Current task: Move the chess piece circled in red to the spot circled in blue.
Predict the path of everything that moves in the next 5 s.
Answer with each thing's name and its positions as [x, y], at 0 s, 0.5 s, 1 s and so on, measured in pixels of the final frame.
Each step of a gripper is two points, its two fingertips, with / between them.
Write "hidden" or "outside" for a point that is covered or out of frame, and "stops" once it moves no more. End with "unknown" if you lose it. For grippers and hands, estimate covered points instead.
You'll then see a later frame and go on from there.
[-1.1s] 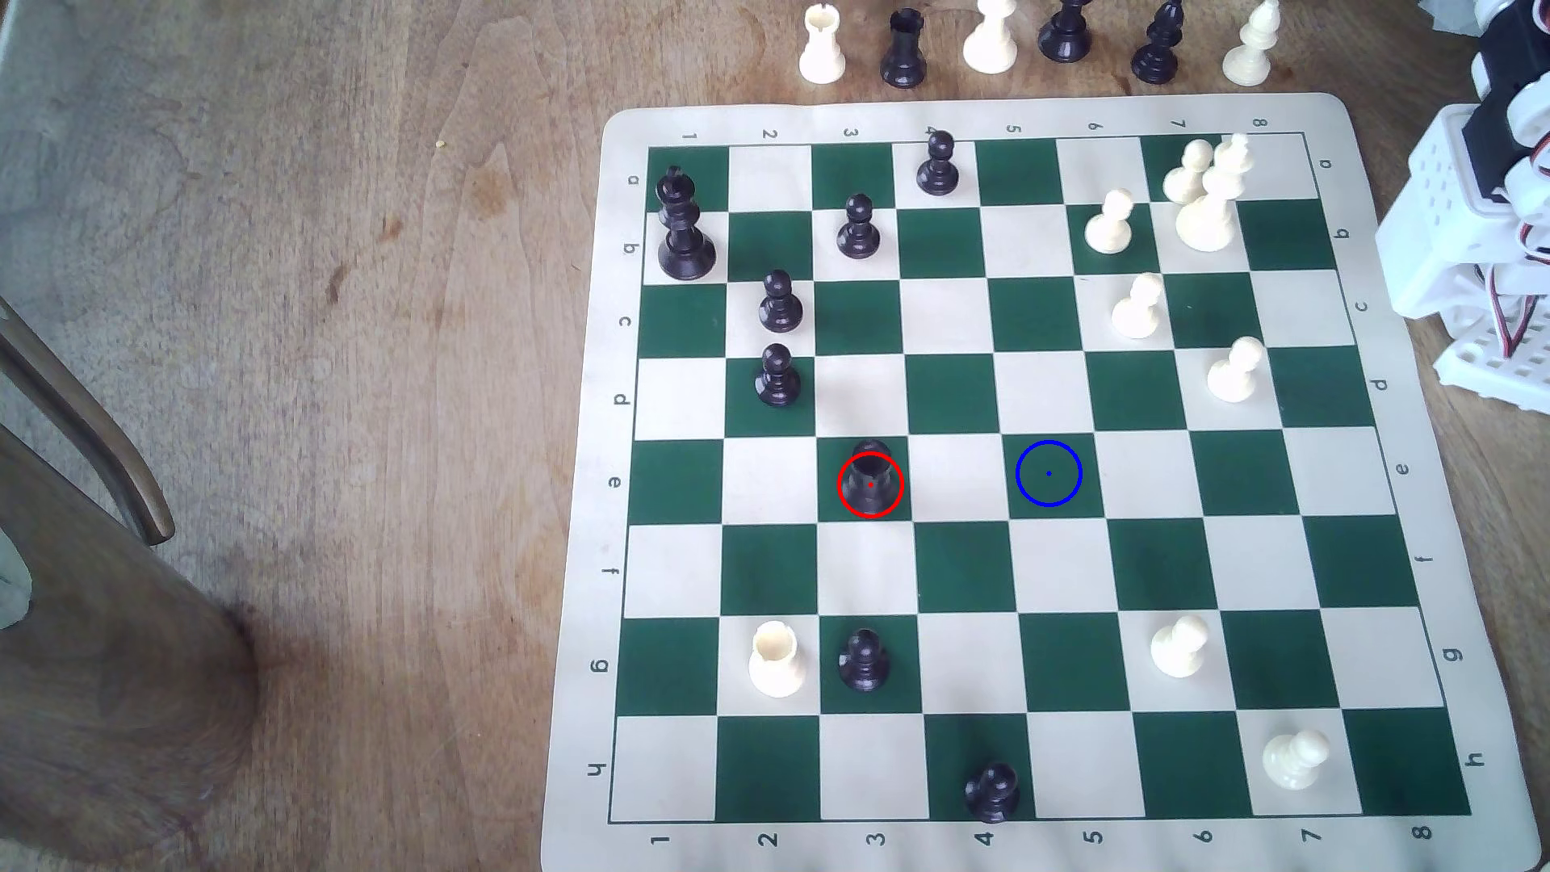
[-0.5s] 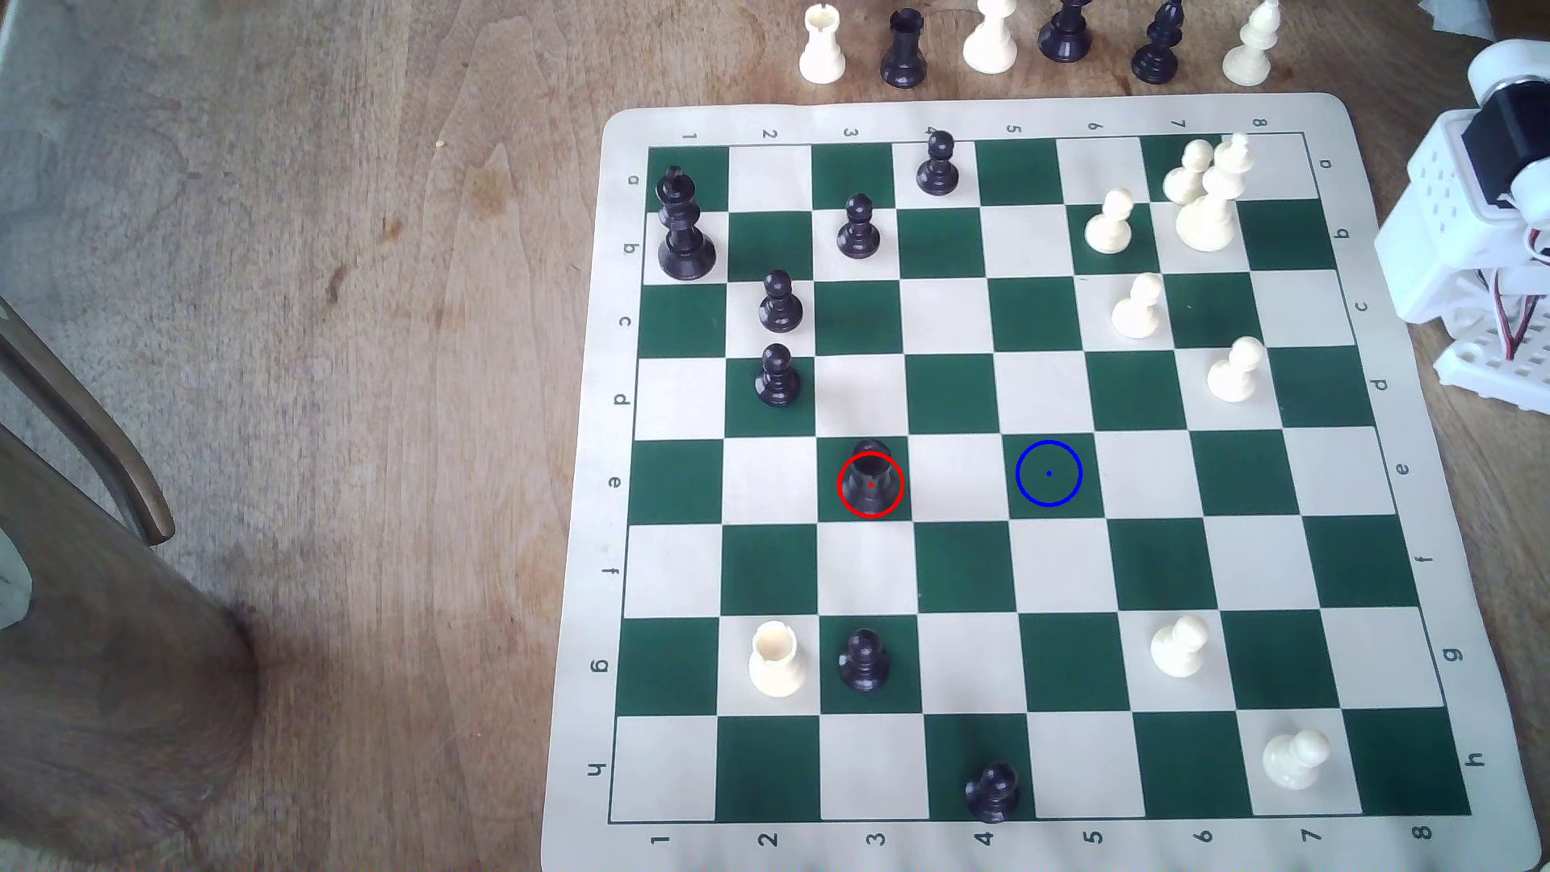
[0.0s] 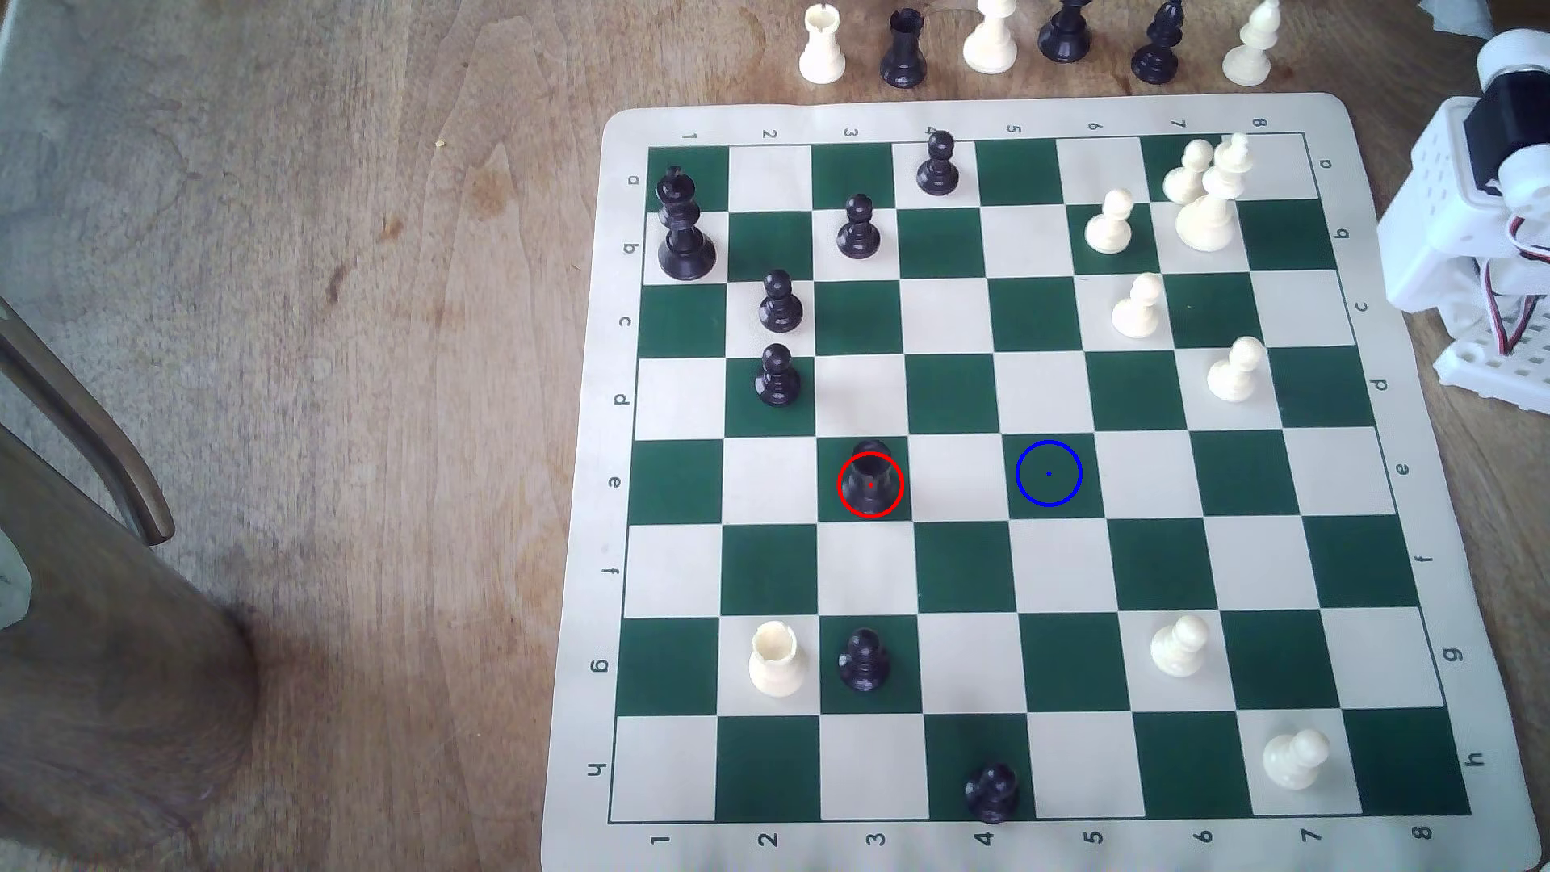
black rook: [869, 477] [869, 477] [869, 477] [869, 477] [869, 477] [869, 477] [869, 477] [869, 480] [867, 476] [910, 413] [1025, 430]
gripper: outside [1101, 95]/[1098, 88] [892, 423]/[889, 409] [860, 467]/[858, 433] [842, 457]/[843, 421] [851, 481]/[850, 441] [855, 489]/[855, 453] [852, 489]/[851, 462] [852, 488]/[852, 469] [859, 408]/[858, 388] [1028, 423]/[1024, 404]

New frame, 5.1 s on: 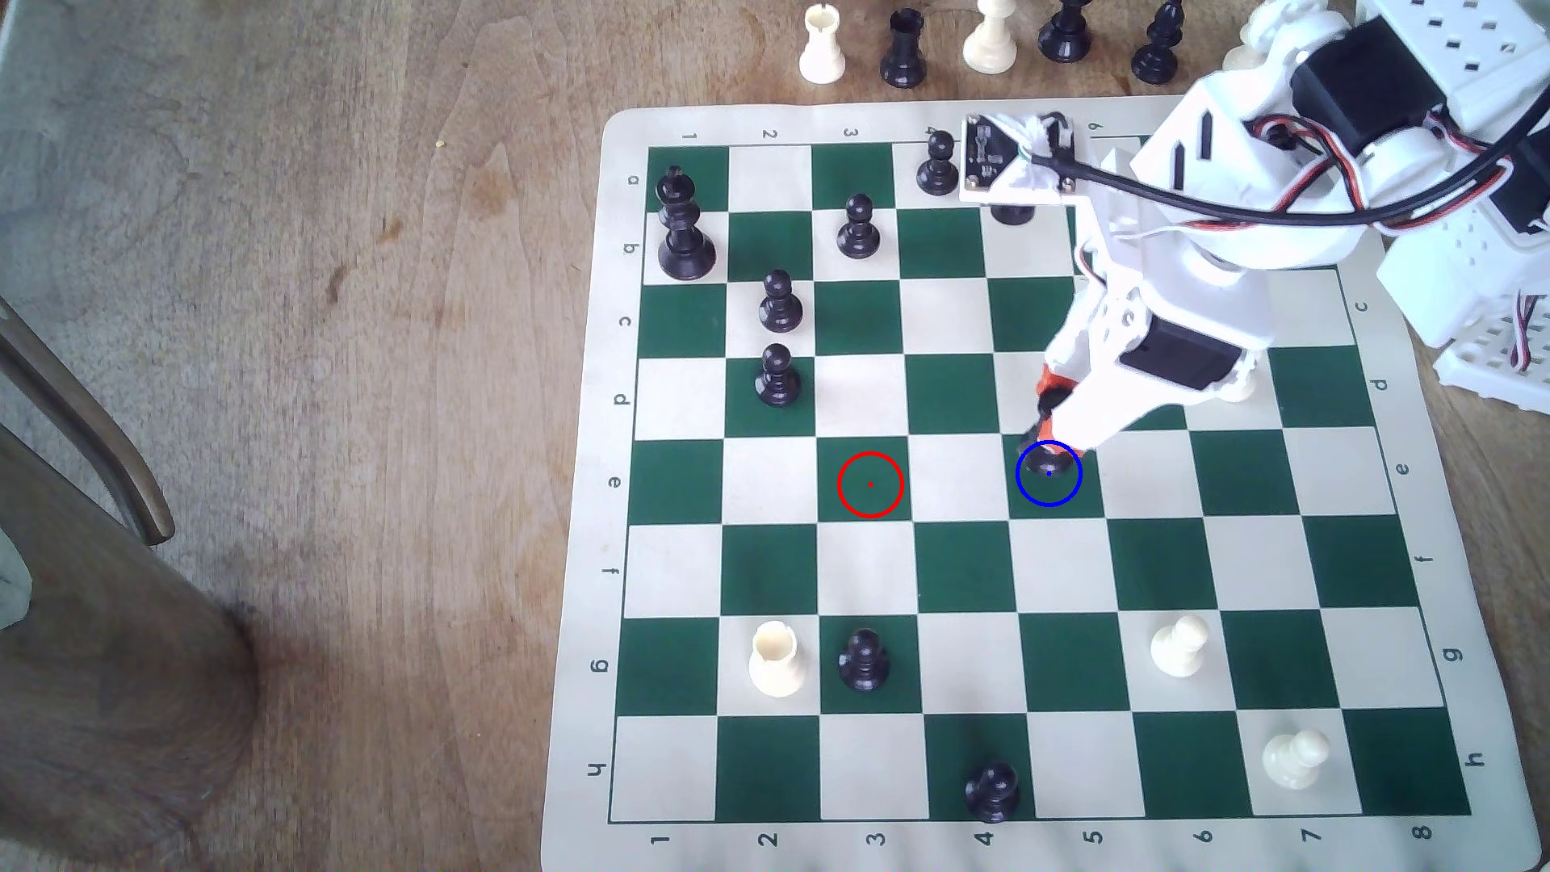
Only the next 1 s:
gripper: [1038, 444]/[1034, 425] [1043, 477]/[1037, 458] [1048, 482]/[1042, 462]

